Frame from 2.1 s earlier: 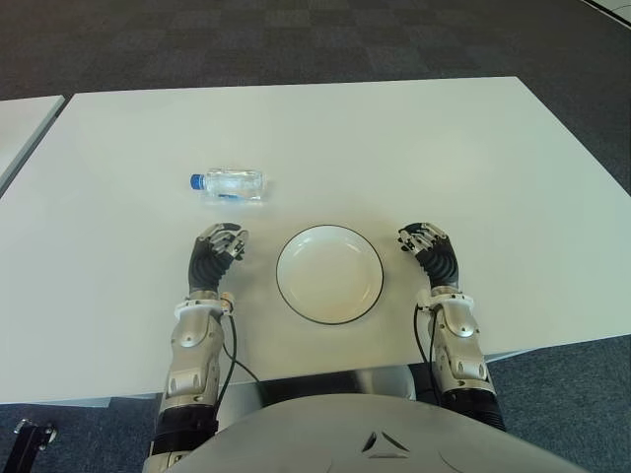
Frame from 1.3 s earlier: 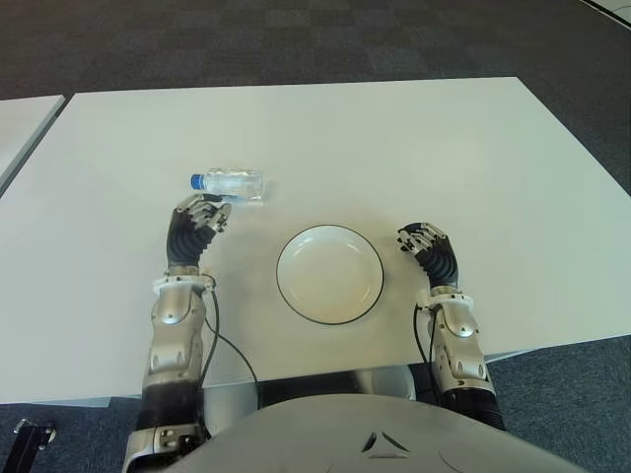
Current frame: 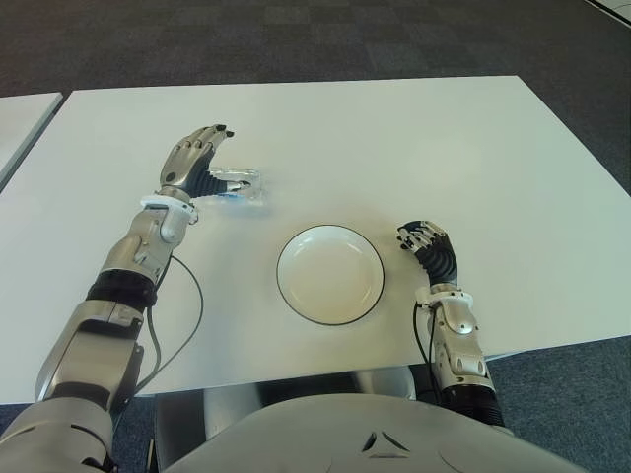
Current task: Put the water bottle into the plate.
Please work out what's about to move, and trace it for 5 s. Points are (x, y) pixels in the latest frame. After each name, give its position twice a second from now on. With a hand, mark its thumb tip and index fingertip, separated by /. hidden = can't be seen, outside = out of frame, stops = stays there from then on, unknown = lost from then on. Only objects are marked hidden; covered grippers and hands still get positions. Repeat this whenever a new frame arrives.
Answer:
clear water bottle with blue cap: (229, 183) (229, 183) (226, 184) (222, 186) (218, 187) (214, 188) (209, 190) (208, 192) stops
left robot hand: (248, 184)/(234, 134) (259, 195)/(246, 147) (262, 202)/(250, 159) (260, 208)/(247, 169) (257, 209)/(243, 172) (254, 207)/(238, 171) (250, 205)/(233, 171) (248, 207)/(230, 174) (245, 209)/(229, 178) (243, 211)/(227, 182) (242, 211)/(225, 183)

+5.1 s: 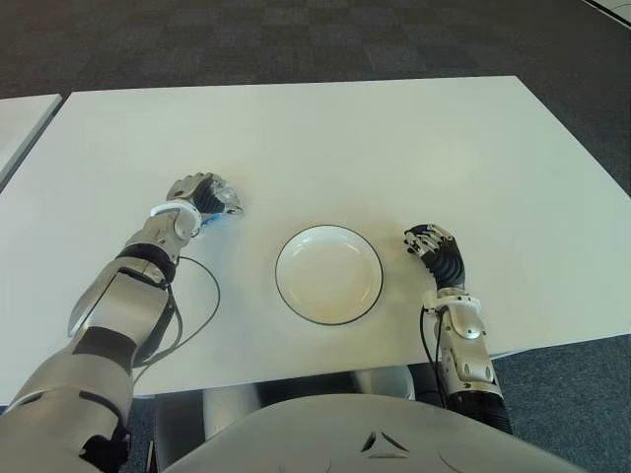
clear water bottle with blue cap: (205, 195) (206, 194) (214, 191) (224, 168) (241, 155) (267, 171) (297, 206) (317, 239) (322, 262) (327, 270) (331, 269)
left robot hand: (242, 211)/(225, 183) (244, 210)/(226, 182) (252, 209)/(236, 179) (263, 188)/(249, 150) (280, 180)/(270, 135) (305, 204)/(305, 155) (328, 246)/(342, 195) (341, 283)/(365, 235) (340, 304)/(366, 262) (343, 309)/(368, 267) (348, 308)/(373, 265)

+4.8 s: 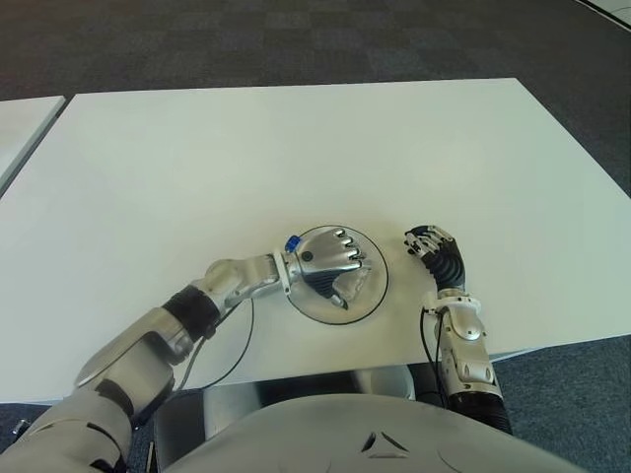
left robot hand: (347, 307)/(372, 265) (348, 309)/(378, 265) (347, 311)/(387, 264) (348, 314)/(389, 263) (350, 317)/(389, 263) (351, 317)/(388, 262) (350, 317)/(386, 262) (350, 312)/(386, 255) (353, 304)/(388, 244) (356, 289)/(387, 223) (354, 263)/(371, 188)

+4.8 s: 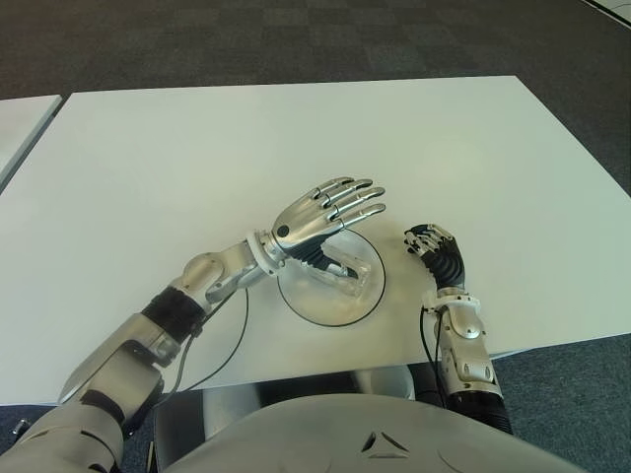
left robot hand: (358, 277)/(385, 207) (349, 241)/(350, 161) (306, 210)/(282, 144) (283, 192)/(245, 138) (260, 198)/(235, 166) (242, 205)/(228, 192) (245, 219)/(232, 208) (250, 231)/(238, 221) (252, 236)/(241, 228) stops

